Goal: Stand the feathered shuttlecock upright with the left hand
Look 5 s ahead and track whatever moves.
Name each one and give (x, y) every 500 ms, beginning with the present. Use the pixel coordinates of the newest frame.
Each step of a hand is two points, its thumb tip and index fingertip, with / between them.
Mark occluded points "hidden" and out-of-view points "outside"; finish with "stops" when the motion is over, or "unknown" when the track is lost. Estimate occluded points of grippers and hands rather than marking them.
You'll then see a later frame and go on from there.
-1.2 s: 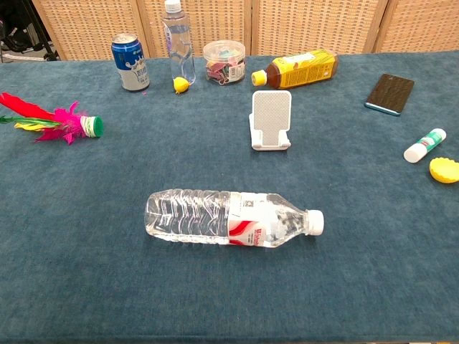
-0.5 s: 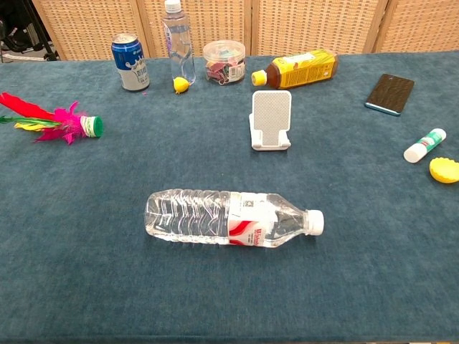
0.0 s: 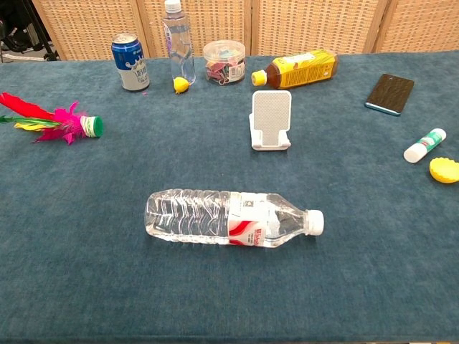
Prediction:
colorful feathered shuttlecock: (57, 122) (57, 122) (57, 122) (57, 122) (57, 122) (57, 122) (57, 123) (55, 121) (54, 112) (53, 98) (48, 83)
left robot hand: outside outside outside outside outside (1, 103)/(9, 93) (1, 103)/(9, 97) (0, 100)/(6, 95) (1, 81)/(10, 75) (5, 52)/(18, 49) (16, 30)/(26, 38)

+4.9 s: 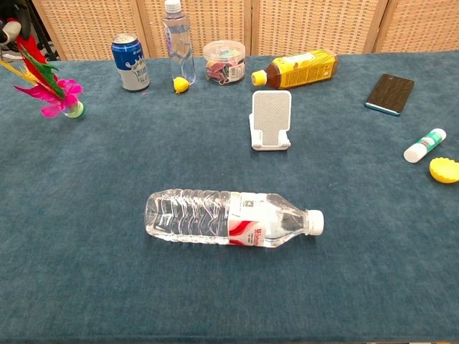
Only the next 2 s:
colorful feathered shuttlecock: (48, 82) (47, 87) (61, 80) (68, 79) (69, 79)
left robot hand: (15, 27)/(26, 36) (18, 39)/(29, 47) (13, 28)/(17, 11) outside outside

